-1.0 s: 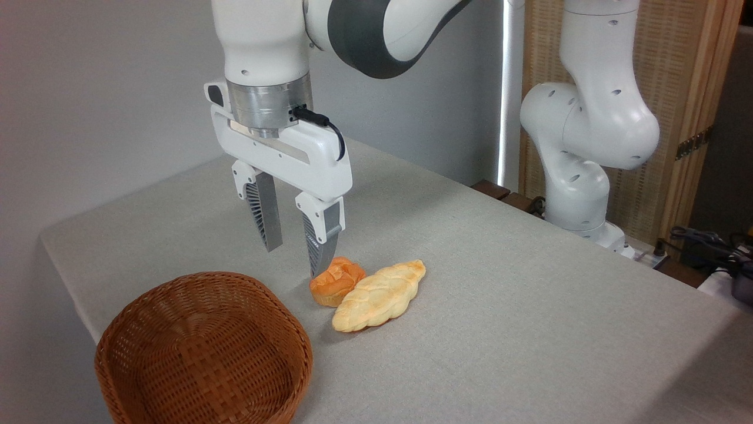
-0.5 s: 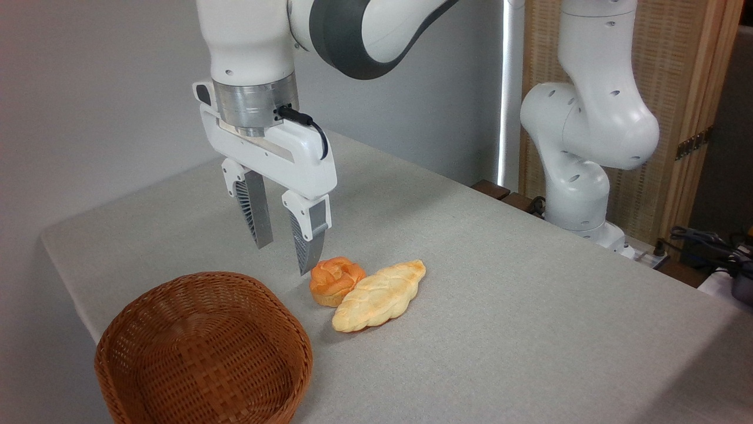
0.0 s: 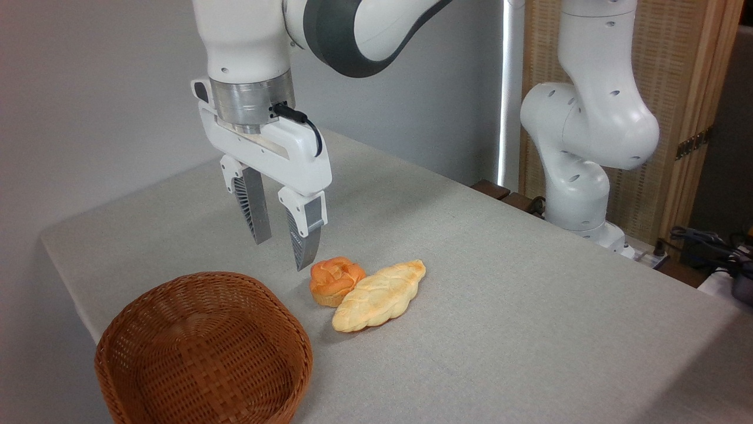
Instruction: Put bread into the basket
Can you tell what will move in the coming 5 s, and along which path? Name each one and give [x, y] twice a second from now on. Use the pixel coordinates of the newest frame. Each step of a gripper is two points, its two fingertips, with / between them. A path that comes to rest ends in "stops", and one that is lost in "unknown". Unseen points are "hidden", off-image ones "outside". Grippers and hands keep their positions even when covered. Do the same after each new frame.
white gripper with gray fingers: [264, 241]/[305, 267] [266, 245]/[307, 271] [266, 245]/[307, 272] [265, 244]/[306, 271] [265, 245]/[306, 271] [267, 248]/[305, 275] [287, 252]/[312, 281] [329, 257]/[344, 284] [324, 268]/[339, 296] [319, 269]/[331, 297] [320, 274]/[330, 299]

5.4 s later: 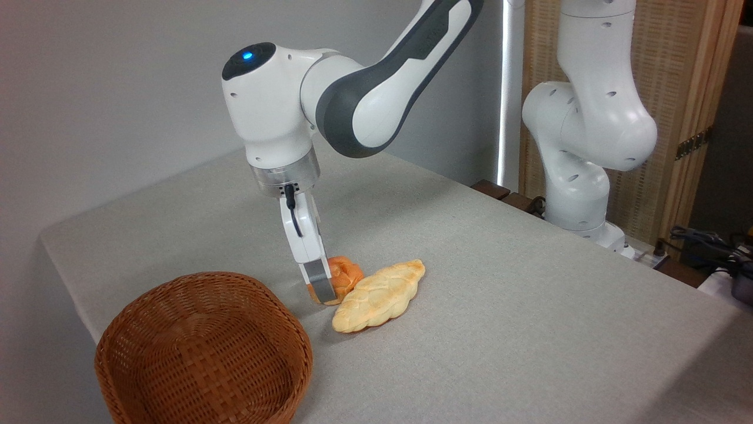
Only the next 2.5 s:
round orange bread bun: [334, 280] [315, 268] [285, 251] [253, 254] [214, 290] [214, 326]
white gripper with gray fingers: [320, 278]/[328, 300] [302, 265]/[307, 286] [275, 248]/[280, 268] [230, 251]/[255, 270] [189, 279]/[219, 303] [183, 288]/[218, 318]

